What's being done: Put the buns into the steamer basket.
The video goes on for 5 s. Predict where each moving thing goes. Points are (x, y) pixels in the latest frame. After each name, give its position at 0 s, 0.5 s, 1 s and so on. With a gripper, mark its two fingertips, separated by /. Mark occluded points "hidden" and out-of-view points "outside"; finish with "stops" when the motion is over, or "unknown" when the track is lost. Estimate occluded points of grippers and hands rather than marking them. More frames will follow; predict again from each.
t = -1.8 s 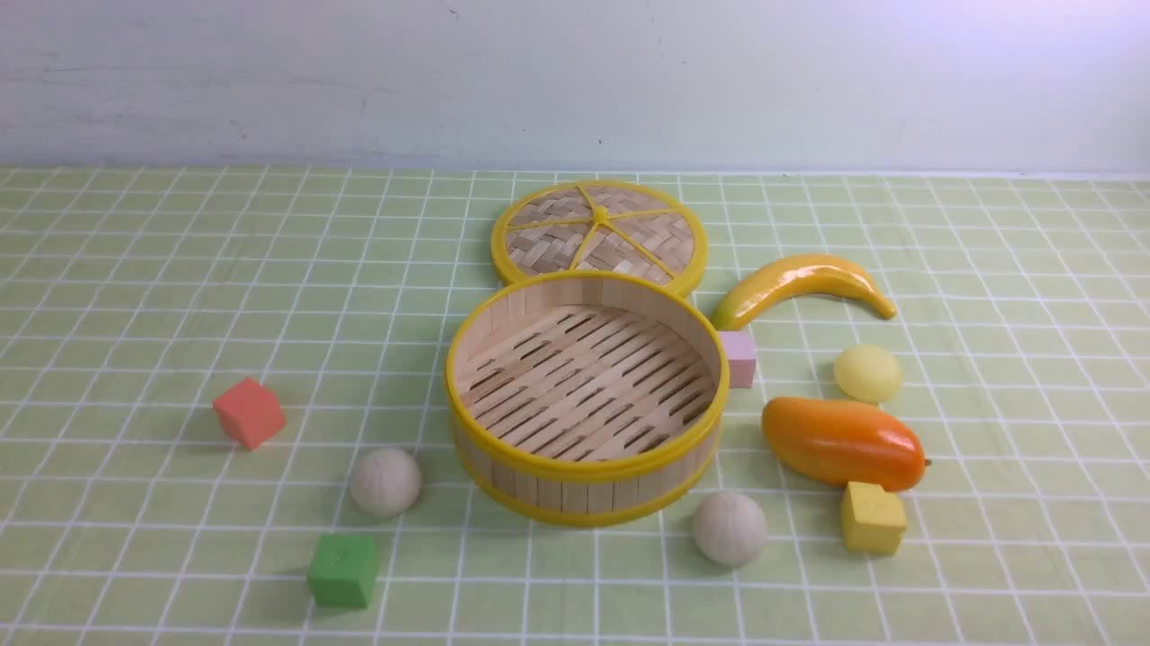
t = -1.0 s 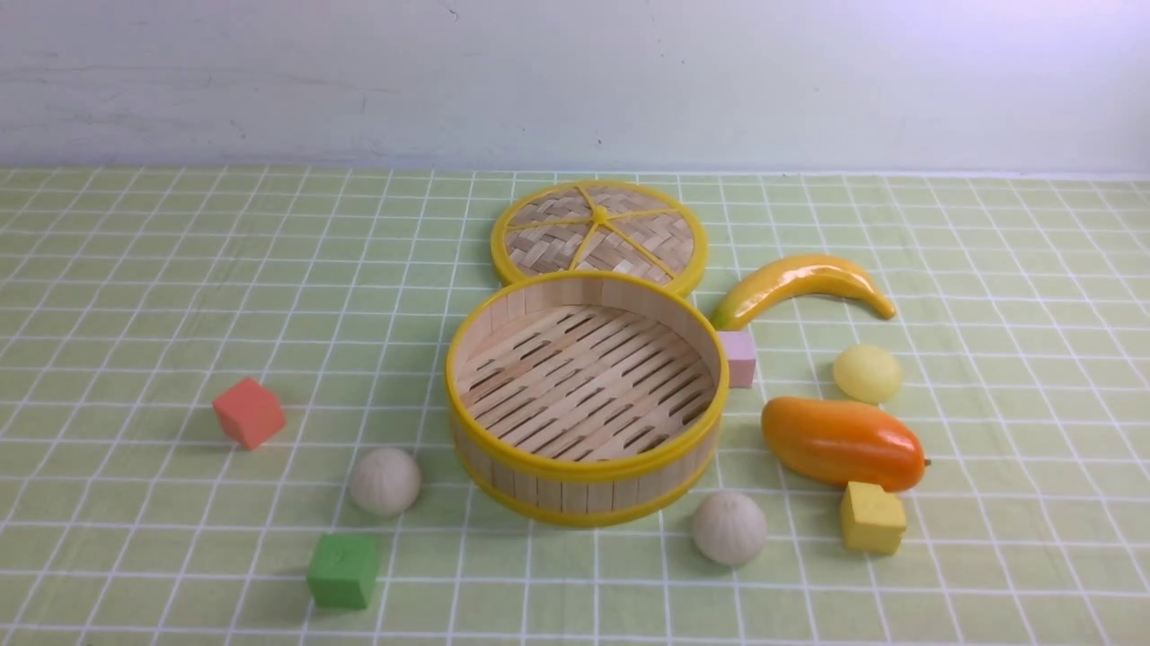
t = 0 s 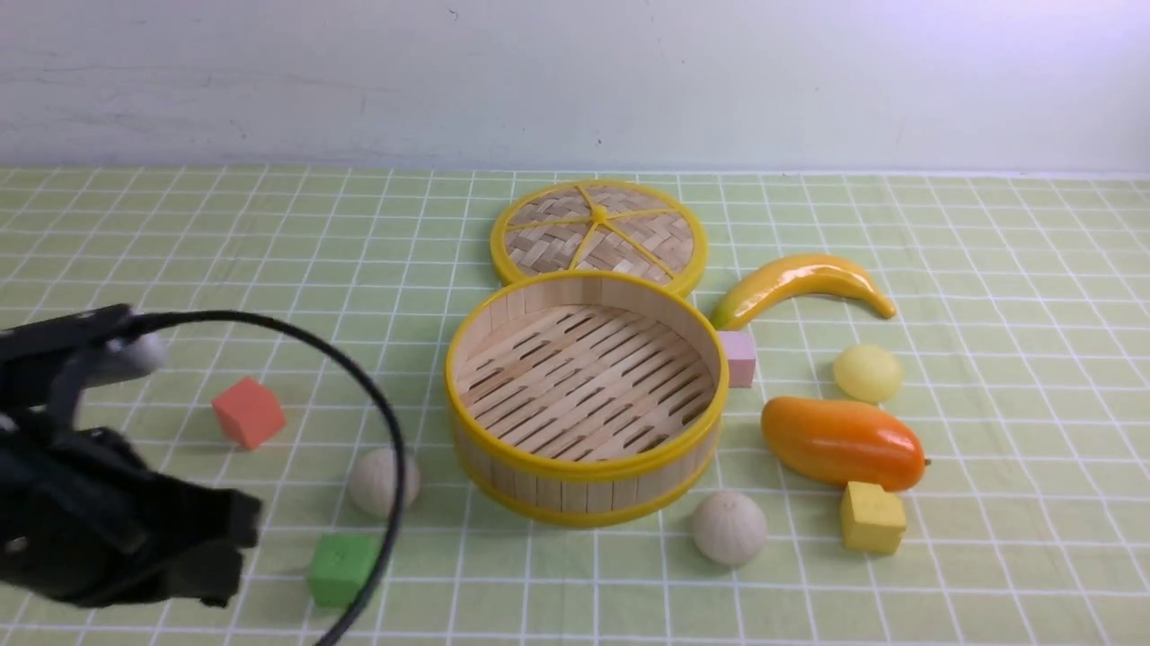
white bun: (385, 481) (385, 481) (385, 481) (399, 443) (413, 406) (519, 411) stops
robot's left gripper: (209, 576)/(209, 576) (370, 464)/(370, 464) (370, 442)/(405, 451) (384, 454)/(405, 460) (410, 392)/(410, 392) (519, 395)/(526, 397) (518, 262)/(536, 265) (430, 475)/(430, 475) (329, 546)/(329, 546) (328, 532)/(328, 532) (328, 531)/(328, 531)
robot's right gripper: outside outside outside outside outside outside outside outside outside (888, 523)/(917, 517) (719, 495)/(761, 481)

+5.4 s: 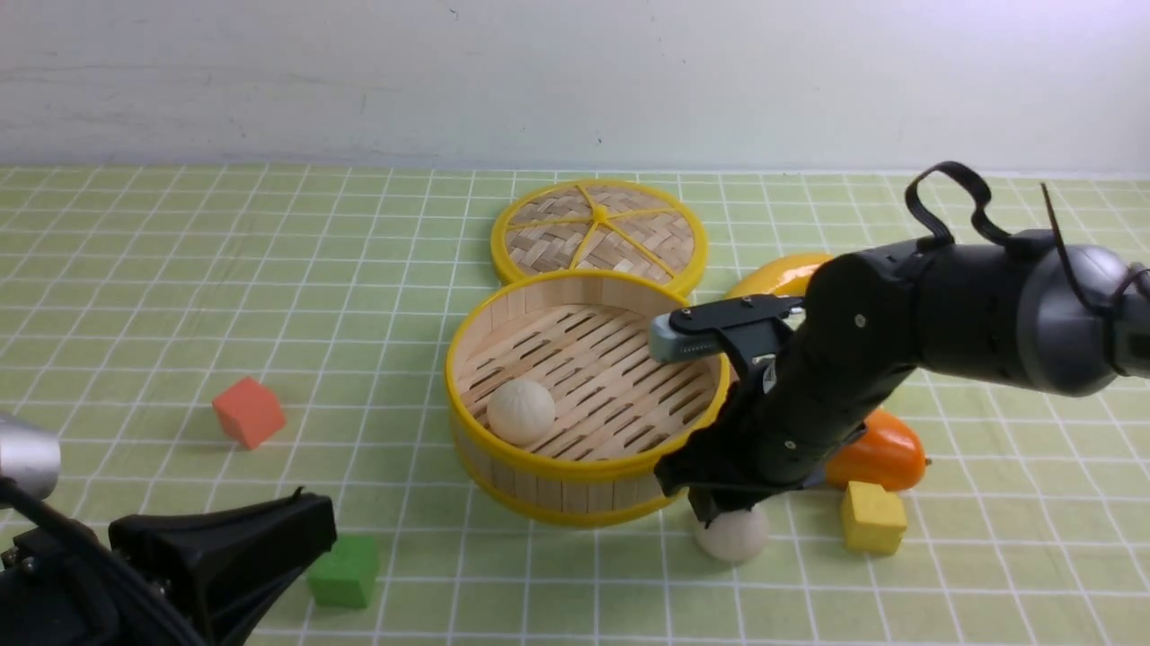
white bun: (730, 528) (737, 522) (673, 435) (632, 429) stops
yellow bun: (866, 373) (866, 373) (866, 373) (866, 373) (866, 373) (867, 373) (868, 373) (812, 273) (618, 329) (593, 355) (593, 355)
robot's right gripper: (693, 508)/(733, 495) (724, 500)/(728, 498) (639, 372)/(646, 370) (621, 343)/(689, 317) (869, 363)/(920, 358) (851, 343)/(896, 341) (859, 352)/(875, 351) (811, 249)/(813, 249) (603, 326)/(610, 325) (585, 304)/(653, 292) (855, 433)/(869, 428)

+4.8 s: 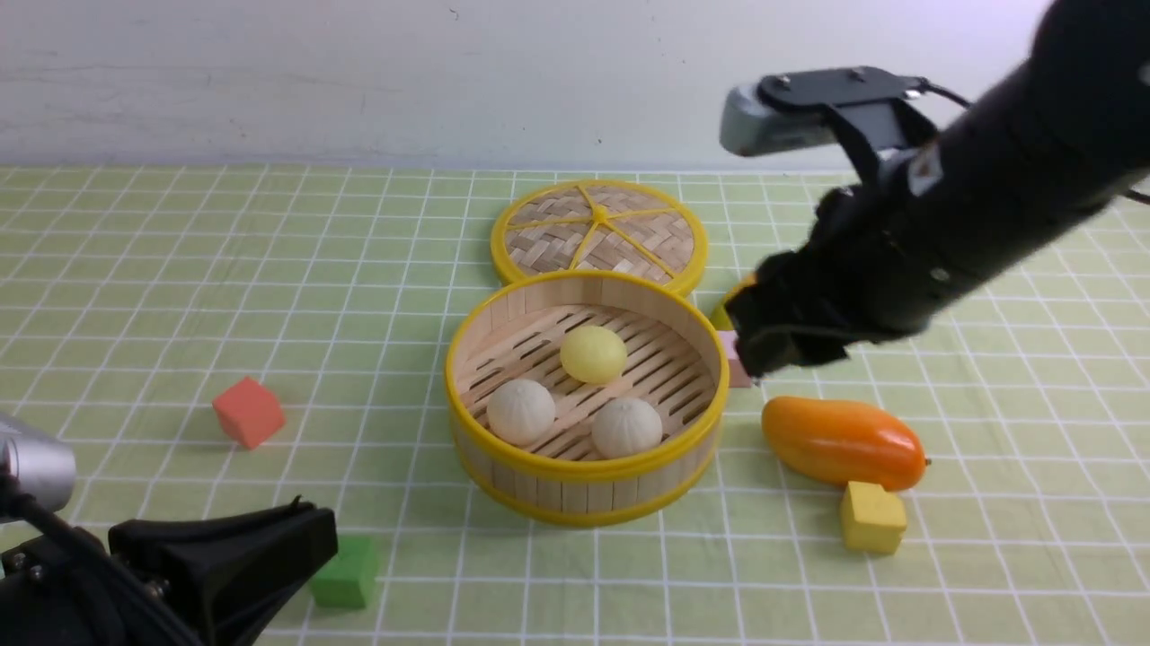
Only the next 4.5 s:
robot's left gripper: (321, 525)/(331, 530) (319, 524)/(332, 531) (318, 524)/(334, 532) (318, 527)/(335, 535) (317, 527)/(336, 536) (310, 499)/(331, 510) (35, 615)/(35, 615) outside stops
robot's right gripper: (742, 352)/(788, 337) (1051, 559)/(1051, 559) outside outside stops

